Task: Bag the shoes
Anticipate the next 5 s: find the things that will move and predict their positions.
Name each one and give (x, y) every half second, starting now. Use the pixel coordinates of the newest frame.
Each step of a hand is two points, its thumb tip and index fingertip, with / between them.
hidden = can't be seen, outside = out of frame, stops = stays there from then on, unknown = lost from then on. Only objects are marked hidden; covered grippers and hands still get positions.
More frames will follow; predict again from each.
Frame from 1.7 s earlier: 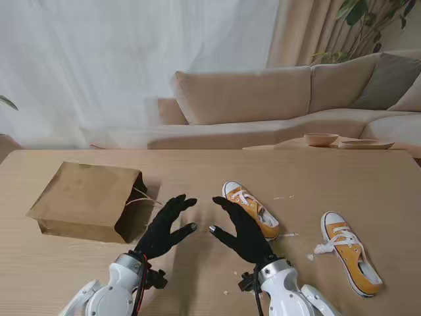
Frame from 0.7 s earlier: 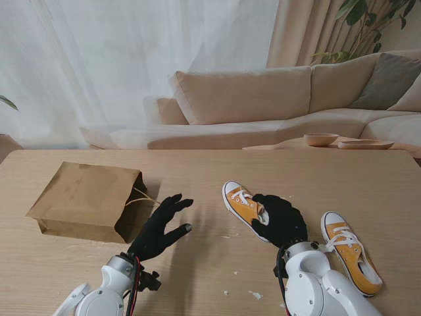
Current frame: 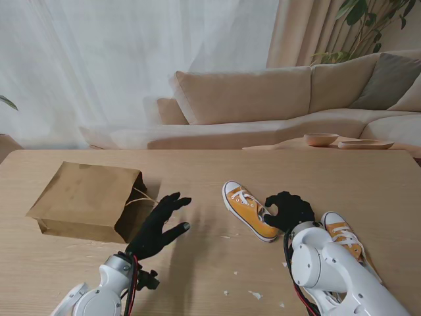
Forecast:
orange canvas sneaker: (251, 211) (251, 211) (252, 211) (259, 214) (280, 229) (307, 243) (320, 253) (323, 258) stops
right hand: (265, 217)/(266, 204) (262, 214)/(263, 200) (261, 209)/(263, 196) (267, 205)/(270, 198) (286, 220)/(291, 213) (313, 235)/(319, 228) (327, 247)/(334, 238) (335, 257)/(341, 247) (336, 262)/(342, 246) (332, 263)/(344, 240) (337, 266)/(353, 248)

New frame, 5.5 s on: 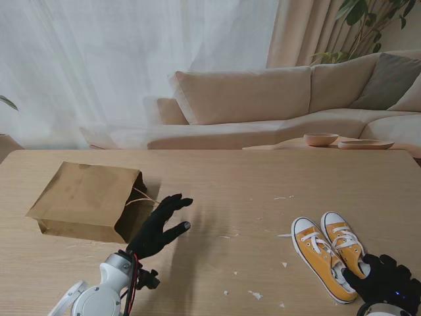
orange canvas sneaker: (324, 260) (324, 260) (324, 259) (323, 258) (321, 258) (320, 257) (317, 252) (311, 248) (299, 242) (276, 229) (250, 220)
orange canvas sneaker: (351, 253) (351, 253) (350, 250) (345, 245) (342, 241) (339, 237) (332, 230) (321, 225) (307, 216) (281, 202) (254, 191)
left hand: (189, 224)/(192, 201) (189, 224)/(192, 201) (189, 224)/(192, 201) (190, 224)/(193, 201) (191, 225)/(194, 202) (192, 225)/(194, 202) (192, 224)/(194, 202) (191, 223)/(193, 201) (189, 222)/(192, 200) (185, 220)/(189, 199) (175, 212)/(183, 192)
right hand: (343, 271)/(364, 259) (338, 274)/(360, 261) (336, 268)/(357, 256) (335, 264)/(353, 251) (333, 265)/(350, 247) (333, 262)/(347, 243) (330, 252)/(340, 236) (324, 245)/(331, 231) (313, 239)/(318, 223) (291, 227)/(295, 209) (265, 218)/(269, 199)

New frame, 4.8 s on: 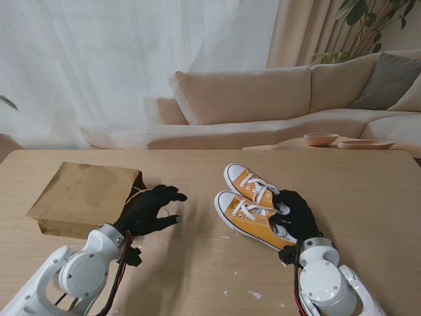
orange canvas sneaker: (257, 221) (246, 218) (247, 216) (249, 215) (251, 215) (251, 215) (251, 215) (251, 215) (244, 220) (228, 230) (217, 236)
orange canvas sneaker: (261, 192) (250, 189) (251, 186) (254, 184) (255, 184) (256, 184) (256, 184) (255, 184) (248, 188) (226, 200) (212, 207)
brown paper bag: (89, 202) (88, 199) (83, 198) (83, 198) (83, 198) (83, 198) (83, 198) (83, 198) (91, 200) (103, 206) (109, 209)
left hand: (180, 219)/(186, 198) (165, 206)/(171, 189) (154, 206)/(155, 193) (148, 212)/(151, 198) (145, 214)/(156, 194) (150, 218)/(158, 199) (145, 210)/(156, 189) (149, 198)/(153, 180) (155, 189)/(149, 182) (166, 191)/(157, 186) (172, 196)/(164, 190)
right hand: (271, 219)/(275, 200) (261, 217)/(265, 197) (262, 215)/(267, 195) (265, 214)/(269, 194) (266, 214)/(271, 194) (266, 214)/(272, 194) (266, 214)/(271, 194) (266, 213)/(271, 194) (260, 217)/(263, 197) (243, 225)/(242, 204) (228, 229)/(225, 209)

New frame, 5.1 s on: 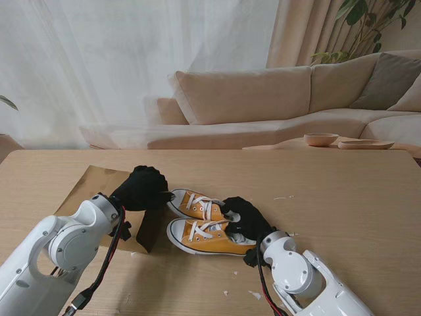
orange canvas sneaker: (215, 237) (205, 237) (194, 236) (184, 237) (182, 238) hidden hidden hidden hidden hidden hidden
orange canvas sneaker: (210, 208) (199, 210) (192, 211) hidden hidden hidden hidden hidden hidden hidden hidden
brown paper bag: (109, 209) (122, 213) (143, 217) (152, 218) (155, 221) (162, 223) (162, 223) (163, 222) (166, 222) stops
left hand: (173, 196)/(164, 190) (188, 202)/(180, 194) (213, 204)/(203, 197) (228, 200)/(218, 192) (239, 202)/(230, 194) (252, 209)/(244, 200) (258, 212)/(250, 203) (255, 210)/(247, 201) (248, 206)/(240, 197) (242, 205)/(235, 195) (238, 204)/(231, 193)
right hand: (226, 229)/(222, 209) (215, 228)/(209, 208) (203, 227)/(198, 207) (196, 228)/(189, 208) (190, 229)/(185, 209) (184, 228)/(179, 209) (179, 227)/(175, 208) (179, 226)/(175, 207) (183, 227)/(179, 206) (188, 227)/(186, 206) (197, 228)/(196, 206)

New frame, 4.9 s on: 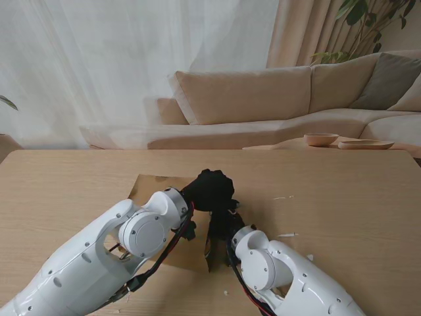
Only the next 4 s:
left hand: (238, 205)/(232, 194) (237, 203)/(230, 193) (237, 203)/(230, 193) (235, 205)/(229, 195) (215, 213)/(212, 194) (189, 223)/(191, 192) (186, 225)/(188, 195) (185, 227)/(186, 198) (184, 228)/(184, 199)
right hand: (195, 228)/(194, 206) (206, 232)/(207, 209) (220, 238)/(223, 214) (250, 237)/(255, 215) (238, 228)/(244, 204) (216, 217)/(222, 190) (212, 221)/(215, 192) (211, 223)/(214, 194) (211, 224)/(214, 196)

